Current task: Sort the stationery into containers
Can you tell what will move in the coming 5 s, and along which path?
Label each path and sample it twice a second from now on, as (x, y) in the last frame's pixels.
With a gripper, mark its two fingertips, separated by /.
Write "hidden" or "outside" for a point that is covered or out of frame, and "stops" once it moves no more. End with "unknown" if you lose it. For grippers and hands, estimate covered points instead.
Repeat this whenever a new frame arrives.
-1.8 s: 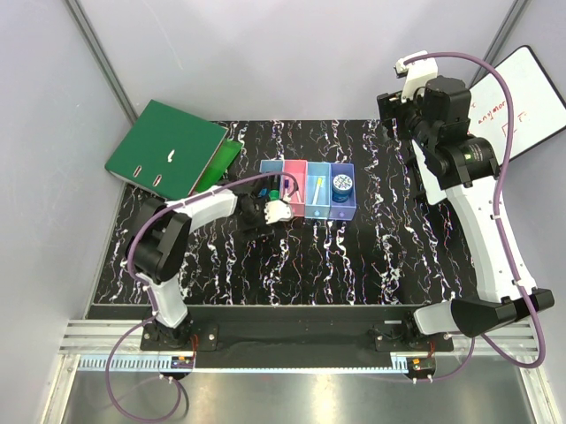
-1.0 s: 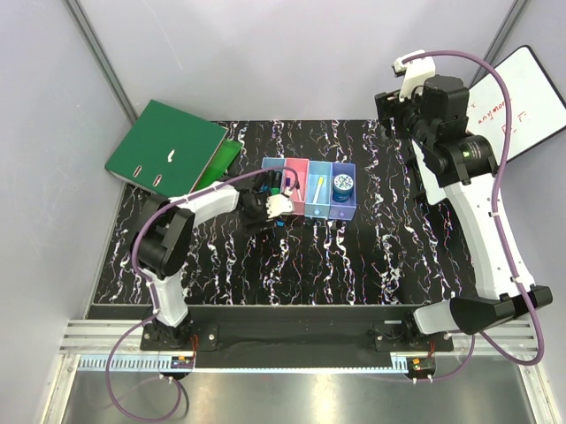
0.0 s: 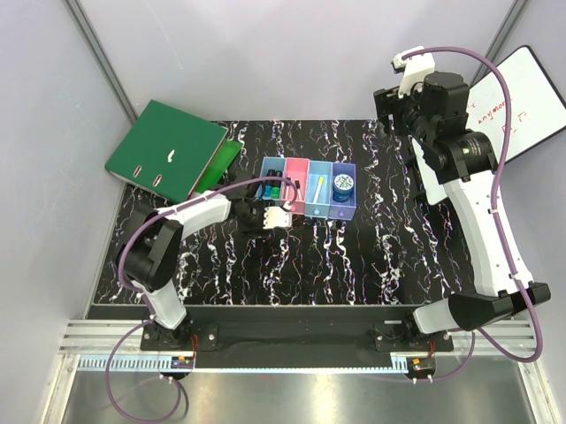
white pen with blue cap: hidden hidden hidden (258, 230) (257, 236) (256, 238) (256, 238) (264, 225) (291, 187) (315, 182) (322, 175)
robot's left gripper: (259, 220)/(258, 238) (270, 213)/(267, 231) (270, 220)/(269, 222) (264, 234)/(264, 234) (266, 227)/(265, 236) (259, 235)/(256, 247) (258, 238)/(257, 241) (258, 238)/(258, 239) (295, 181)/(295, 181) (316, 181)/(316, 181) (323, 173)/(323, 173)
robot's right gripper: (376, 116)/(411, 104) (376, 116)/(411, 104) (376, 116)/(411, 104) (375, 116)/(410, 104) (376, 116)/(411, 104) (377, 116)/(413, 105) (378, 116)/(414, 105) (380, 116)/(416, 105) (395, 113)/(433, 102) (403, 115)/(443, 102) (400, 120)/(439, 107)

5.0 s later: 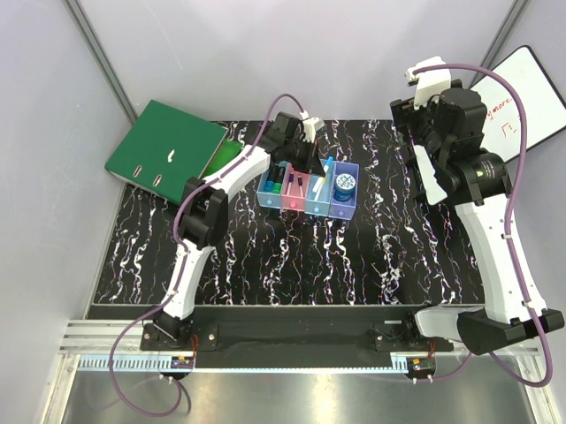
white pen with blue cap: (323, 174) (315, 188) (315, 189) (315, 189) (315, 189) (315, 189) (315, 189) hidden hidden hidden hidden
robot's left gripper: (323, 174)/(323, 174) (319, 173)/(328, 176) (300, 176)/(306, 185) (288, 200)/(290, 208) (287, 202)/(289, 209) (291, 197)/(291, 206) (291, 208)/(289, 216) (293, 190)/(288, 212) (295, 194)/(290, 213) (292, 194)/(289, 204) (289, 201)/(289, 202)

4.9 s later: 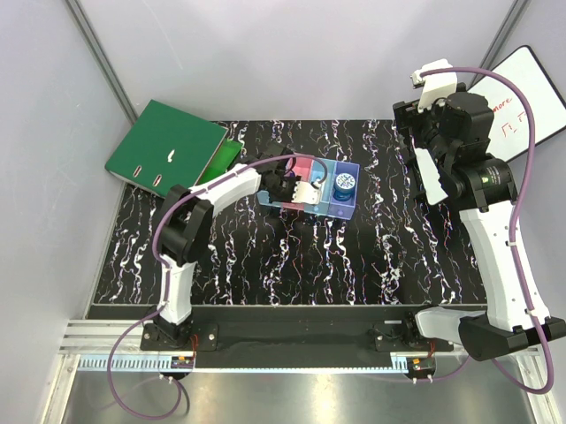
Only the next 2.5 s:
four-compartment pastel organizer: (309, 185) (303, 192) (299, 198) stops
robot's left gripper: (290, 199)/(290, 201) (284, 208)/(284, 209) (282, 218)/(282, 219) (283, 219)/(283, 230) (277, 192)/(283, 219) (180, 159)/(212, 177)
robot's right gripper: (399, 122)/(438, 110) (399, 122)/(438, 111) (398, 122)/(438, 111) (397, 122)/(437, 111) (390, 127)/(435, 114) (399, 165)/(444, 156)

